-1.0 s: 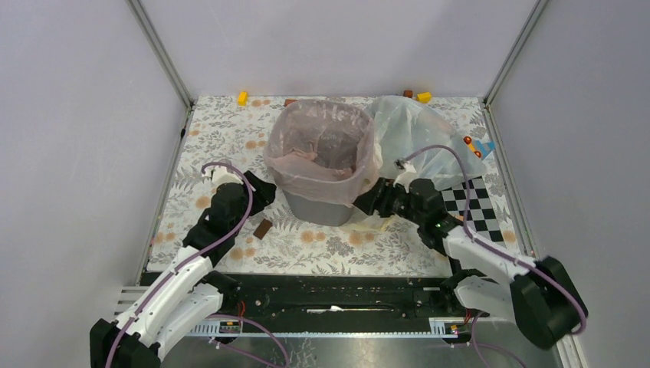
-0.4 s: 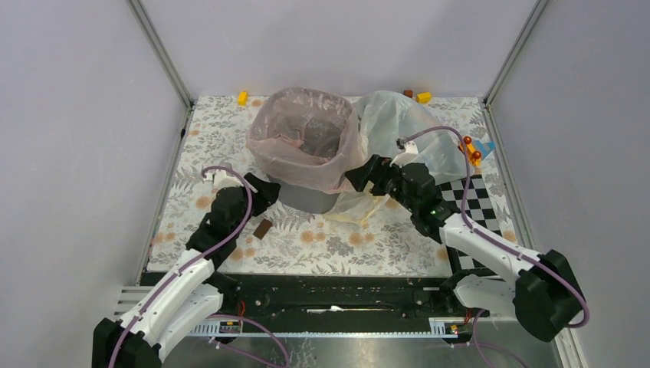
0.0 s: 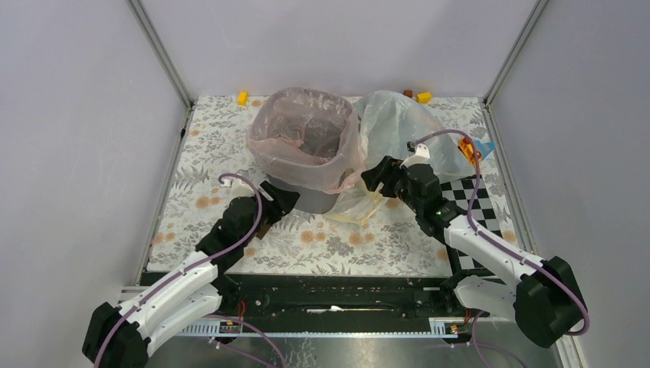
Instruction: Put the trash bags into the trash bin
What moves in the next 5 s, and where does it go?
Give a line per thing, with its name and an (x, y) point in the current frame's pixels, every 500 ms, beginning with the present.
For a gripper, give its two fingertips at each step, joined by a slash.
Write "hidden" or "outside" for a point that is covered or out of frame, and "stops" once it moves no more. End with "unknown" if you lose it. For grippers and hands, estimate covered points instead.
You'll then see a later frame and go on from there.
grey trash bin with pink liner: (304, 148) (304, 148) (304, 148) (292, 132) (282, 124) stops
robot's left gripper: (285, 201)/(297, 193) (299, 216)/(320, 210) (304, 214)/(332, 209) (295, 201)/(319, 189) (264, 194)/(285, 177) (256, 195)/(276, 177) (257, 202)/(282, 190) (262, 203)/(289, 196) (264, 208)/(290, 203) (268, 206)/(293, 204) (274, 206)/(299, 209)
robot's right gripper: (363, 173)/(380, 177) (378, 172)/(403, 181) (377, 178)/(396, 187) (394, 176)/(394, 176) (431, 174)/(431, 174) (442, 162)/(462, 179) (439, 148)/(466, 160) (379, 151)/(407, 155) (394, 137)/(419, 145) (398, 127)/(426, 133) (409, 159)/(436, 163)

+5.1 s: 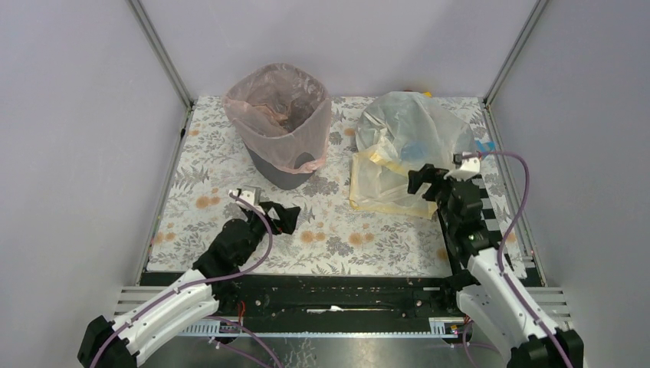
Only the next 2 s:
robot's left gripper: (273, 202)/(298, 206) (250, 197)/(278, 197) (220, 193)/(249, 187) (213, 188)/(240, 181) (226, 175)/(253, 172)
robot's right gripper: (411, 171)/(437, 174) (417, 195)/(443, 200) (424, 191)/(452, 195) (428, 179)/(455, 183) (431, 177)/(458, 183)

